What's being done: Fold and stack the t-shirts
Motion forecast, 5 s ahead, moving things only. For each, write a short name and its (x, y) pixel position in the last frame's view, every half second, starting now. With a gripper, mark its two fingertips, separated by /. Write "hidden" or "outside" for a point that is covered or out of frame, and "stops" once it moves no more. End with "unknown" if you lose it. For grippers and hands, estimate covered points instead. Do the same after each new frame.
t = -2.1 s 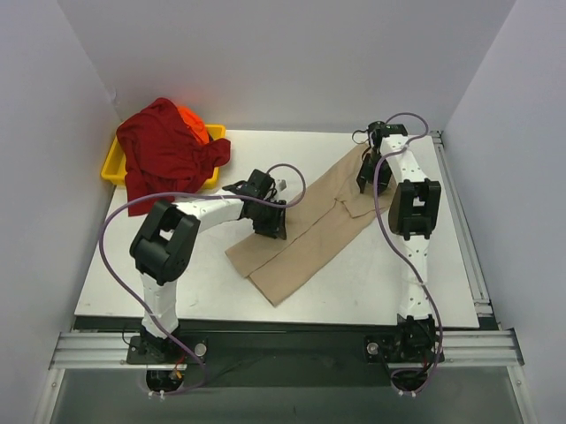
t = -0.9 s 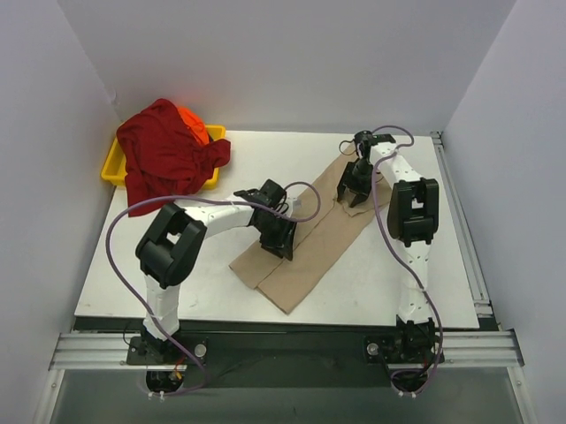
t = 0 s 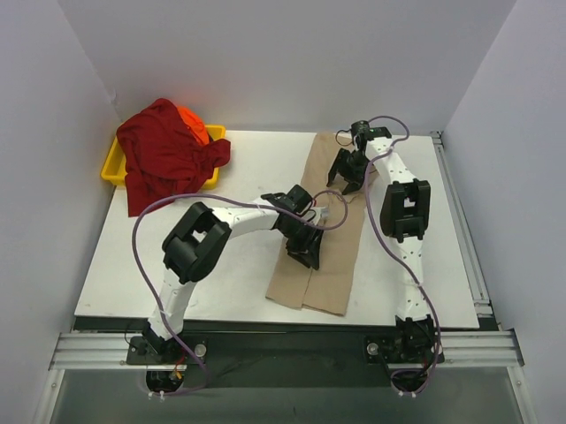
robot's left gripper: (311, 267)/(319, 268) (309, 253)/(318, 255) (268, 260)/(278, 262) (263, 267)/(273, 270) (265, 271)/(274, 275) (267, 280)/(276, 284) (269, 293)/(278, 296) (272, 300)/(278, 303) (277, 302)/(277, 302) (273, 301)/(273, 301) (280, 284)/(280, 284)
robot's right gripper: (328, 186)/(342, 194) (352, 164)/(367, 174) (352, 257)/(371, 264) (345, 299)/(362, 304) (341, 310)/(354, 314) (341, 311)/(348, 313) (342, 312)/(348, 314) (343, 312)/(349, 314) (345, 313)/(348, 314) (346, 318)/(350, 319) (348, 303)/(352, 304)

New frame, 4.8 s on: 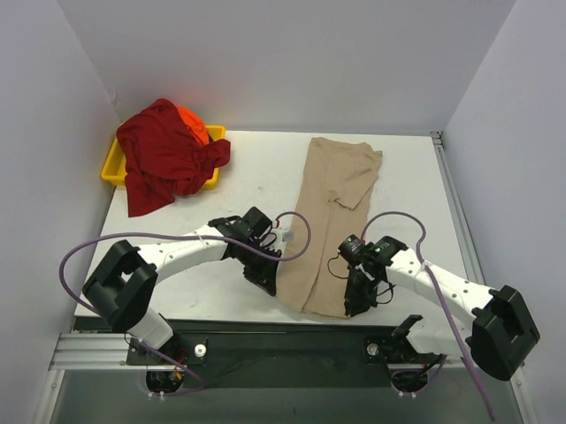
tan t-shirt: (331, 226) (336, 212) (335, 204) (336, 198) (338, 194) stops
robot's left gripper: (275, 293)/(275, 293) (292, 258)/(292, 258) (301, 223)/(301, 223) (303, 207)/(303, 207) (308, 201)/(308, 201) (302, 193)/(311, 192) (311, 226)/(321, 229) (296, 233)/(306, 234) (296, 232)/(306, 234) (298, 235)/(307, 236) (299, 240)/(307, 240)
robot's right gripper: (347, 313)/(351, 314) (358, 281)/(361, 282) (362, 240)/(365, 241) (370, 215)/(373, 216) (368, 206)/(371, 207) (364, 182)/(378, 189) (352, 214)/(366, 220) (368, 235)/(379, 239) (371, 243)/(381, 247) (371, 245)/(374, 246) (370, 245)/(373, 246)

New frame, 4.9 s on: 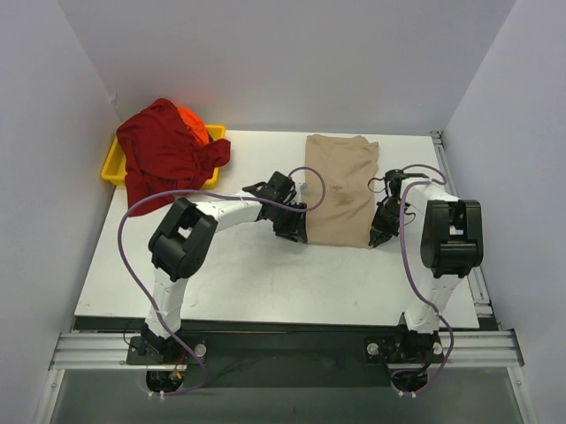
tan t-shirt: (341, 191) (340, 191) (340, 194) (338, 210) (336, 228) (339, 230) (341, 226) (340, 222) stops
robot's left gripper: (298, 240)/(307, 241) (306, 242)/(306, 242) (302, 233)/(302, 233) (289, 243)/(289, 243) (294, 237)/(294, 237) (303, 225)/(303, 225) (309, 206)/(309, 206) (306, 195)/(307, 194) (297, 195)/(307, 190) (297, 226)/(309, 223) (304, 229)/(306, 229)
robot's right gripper: (370, 245)/(374, 246) (370, 245)/(373, 246) (374, 240)/(378, 241) (375, 253)/(379, 255) (380, 254)/(384, 256) (383, 235)/(386, 237) (382, 207)/(386, 209) (375, 195)/(380, 197) (364, 193)/(383, 203) (365, 222)/(383, 235) (364, 222)/(381, 234)

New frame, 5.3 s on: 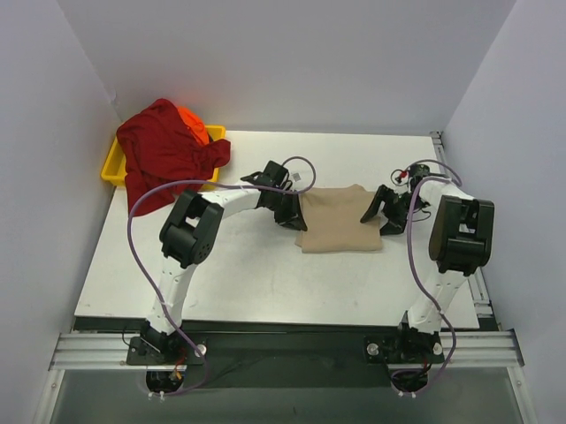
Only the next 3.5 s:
tan t-shirt: (340, 219) (340, 219) (359, 206) (384, 190) (410, 185) (417, 186) stops
robot's left gripper: (306, 229)/(306, 229) (306, 230)/(309, 229) (303, 223)/(310, 221) (288, 206)/(297, 205) (276, 210)/(285, 208) (271, 208)/(281, 206) (258, 206)/(269, 205) (233, 214)/(245, 212)
robot's right gripper: (362, 221)/(377, 233) (358, 223)/(365, 226) (381, 206)/(385, 207) (404, 195)/(409, 196) (432, 196)/(436, 198) (431, 192)/(455, 202) (419, 179)/(450, 192) (375, 208)/(407, 220)

